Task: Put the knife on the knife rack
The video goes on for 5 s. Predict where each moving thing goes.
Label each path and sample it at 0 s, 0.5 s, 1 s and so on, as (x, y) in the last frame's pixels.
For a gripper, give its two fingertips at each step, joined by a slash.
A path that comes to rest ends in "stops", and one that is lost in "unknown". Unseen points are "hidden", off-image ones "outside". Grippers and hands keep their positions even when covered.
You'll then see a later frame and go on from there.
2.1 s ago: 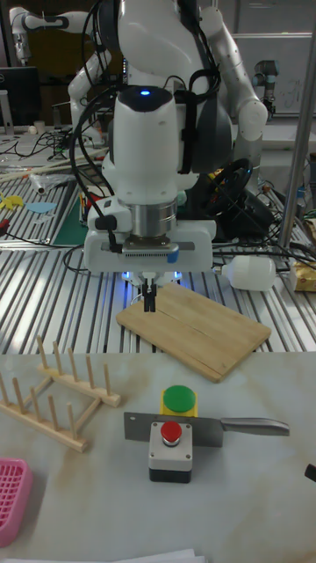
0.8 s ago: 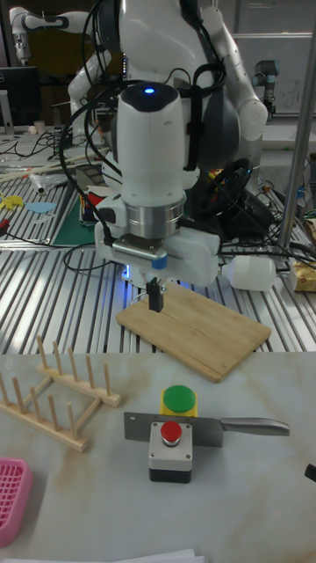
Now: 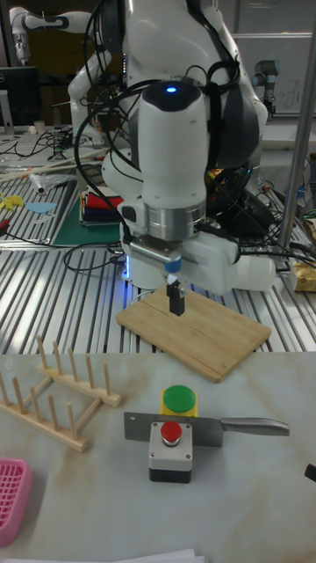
robot gripper: (174, 312)/(179, 314) (179, 320)/(183, 322) (183, 327)/(188, 330) (187, 325)/(191, 327) (189, 323)/(193, 326) (191, 324)/(195, 326) (196, 332)/(200, 334) (203, 342)/(206, 345) (210, 352)/(213, 355) (215, 366)/(216, 369) (217, 379)/(218, 382)

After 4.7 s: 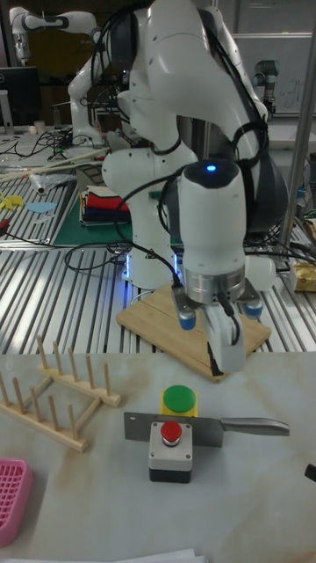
robot gripper: (216, 372)/(218, 375) (217, 384)/(219, 387) (218, 396)/(220, 399) (218, 402)/(219, 405) (217, 408)/(218, 412) (217, 411)/(218, 415) (217, 413)/(218, 417) (216, 414)/(218, 420) (214, 406)/(220, 428) (213, 398)/(222, 435) (211, 397)/(223, 441)

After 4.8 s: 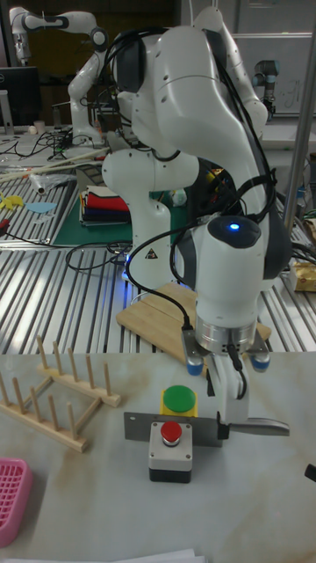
steel cleaver knife: (201, 429) (201, 429) (201, 429) (201, 429) (201, 429) (201, 429) (201, 429) (200, 430) (200, 431) (201, 427) (204, 421)
grey box with red button: (170, 452) (170, 452) (170, 452) (170, 452) (170, 452) (170, 452) (171, 453) (171, 455) (171, 458) stops
robot gripper: (212, 395)/(223, 438) (211, 400)/(222, 444) (210, 405)/(221, 448) (208, 408)/(219, 452) (207, 412)/(218, 455) (206, 413)/(217, 456) (207, 417)/(215, 452) (209, 424)/(214, 445) (211, 431)/(213, 438) (213, 429)/(214, 433) (215, 422)/(216, 426)

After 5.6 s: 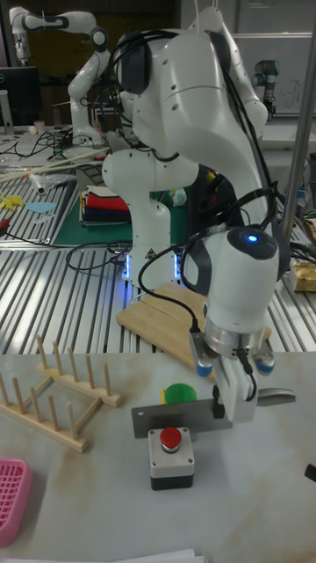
steel cleaver knife: (208, 413) (206, 395) (204, 383) (199, 375) (186, 366) (167, 356) (156, 355) (146, 354) (144, 356) stops
robot gripper: (217, 414)/(219, 418) (217, 395)/(218, 398) (215, 381)/(218, 385) (211, 371)/(214, 374) (200, 357)/(204, 360) (185, 340)/(189, 343) (173, 338)/(178, 341) (164, 337)/(168, 339) (160, 337)/(165, 339) stops

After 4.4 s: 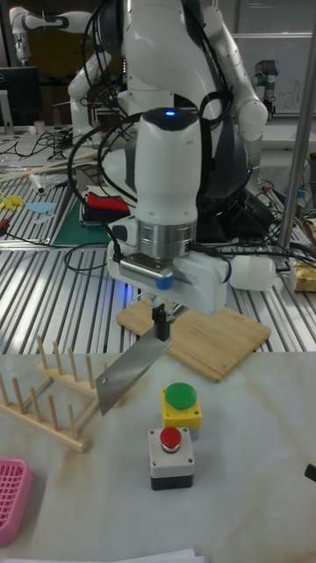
steel cleaver knife: (145, 357) (143, 357) (140, 355) (132, 350) (119, 346) (100, 345) (88, 350) (83, 353) (79, 357) (79, 362) (81, 367)
robot gripper: (159, 338)/(164, 340) (159, 338)/(164, 340) (157, 337)/(162, 339) (150, 332)/(155, 334) (136, 327)/(141, 329) (118, 325)/(122, 327) (106, 329)/(111, 332) (100, 333)/(105, 335) (97, 337)/(102, 339) (97, 341)/(102, 343) (98, 345)/(103, 348)

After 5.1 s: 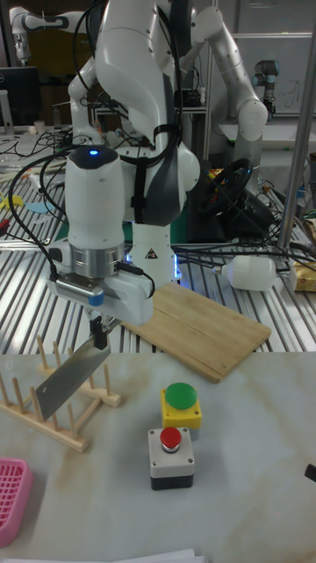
steel cleaver knife: (81, 368) (81, 369) (80, 366) (78, 365) (74, 368) (74, 375) (73, 382) (72, 389) (75, 395) (75, 396) (76, 398)
robot gripper: (98, 346)/(103, 349) (98, 347)/(103, 349) (98, 345)/(102, 348) (97, 344)/(101, 346) (93, 347)/(97, 350) (93, 353)/(98, 356) (92, 360)/(97, 363) (91, 368)/(96, 370) (93, 373)/(97, 376) (91, 373)/(99, 377) (89, 372)/(101, 379)

